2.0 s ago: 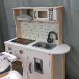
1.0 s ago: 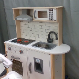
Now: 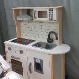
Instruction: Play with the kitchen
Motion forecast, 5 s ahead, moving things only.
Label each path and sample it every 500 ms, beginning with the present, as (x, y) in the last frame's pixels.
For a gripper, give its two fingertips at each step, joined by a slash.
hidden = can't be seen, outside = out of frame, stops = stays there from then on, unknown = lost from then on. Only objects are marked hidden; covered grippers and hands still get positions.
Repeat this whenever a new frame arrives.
white toy oven door with window: (17, 67) (17, 67) (17, 67) (17, 67) (17, 67) (17, 67) (17, 67) (17, 67) (17, 67) (16, 67) (14, 68)
robot gripper: (5, 56)/(10, 62) (6, 55)/(11, 63) (7, 56)/(11, 63) (9, 57)/(12, 65) (11, 57)/(13, 65) (12, 57)/(14, 65) (14, 57)/(16, 66) (15, 56)/(16, 64) (16, 57)/(17, 62) (16, 57)/(16, 60) (13, 59)/(13, 61)

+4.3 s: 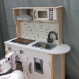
white toy oven door with window: (17, 67) (14, 68) (12, 68) (11, 68) stops
robot gripper: (17, 57)/(18, 60) (14, 58)/(14, 61) (11, 58)/(11, 62) (9, 58)/(9, 63) outside (0, 52)/(1, 60) outside outside outside (0, 44)/(2, 51) (0, 42)/(3, 50)

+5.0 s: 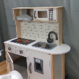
robot gripper: (0, 42)/(3, 50) (0, 39)/(4, 47) (1, 37)/(5, 45) (2, 35)/(5, 43) (4, 34)/(7, 42) (7, 34)/(9, 41) (11, 37)/(12, 43) (14, 40)/(15, 45) (15, 43)/(16, 48) (16, 46)/(17, 50) (17, 49)/(18, 53)

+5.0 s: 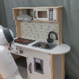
white toy oven door with window: (11, 68) (11, 68) (11, 68) (11, 68) (11, 68) (11, 68) (11, 68) (11, 68) (11, 68) (10, 68) (9, 69)
robot gripper: (17, 49)/(18, 53) (17, 50)/(18, 54) (17, 52)/(18, 56) (17, 53)/(18, 57) (17, 54)/(18, 59) (17, 56)/(18, 60) (17, 58)/(18, 62) (17, 59)/(18, 63) (16, 60)/(17, 64) (15, 61)/(16, 65) (14, 62)/(15, 66)

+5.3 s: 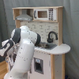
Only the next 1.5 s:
white toy oven door with window: (8, 69) (7, 68) (5, 68) (5, 68)
robot gripper: (13, 62)/(14, 66) (10, 62)/(11, 67) (8, 62)/(9, 66) (6, 62)/(8, 66)

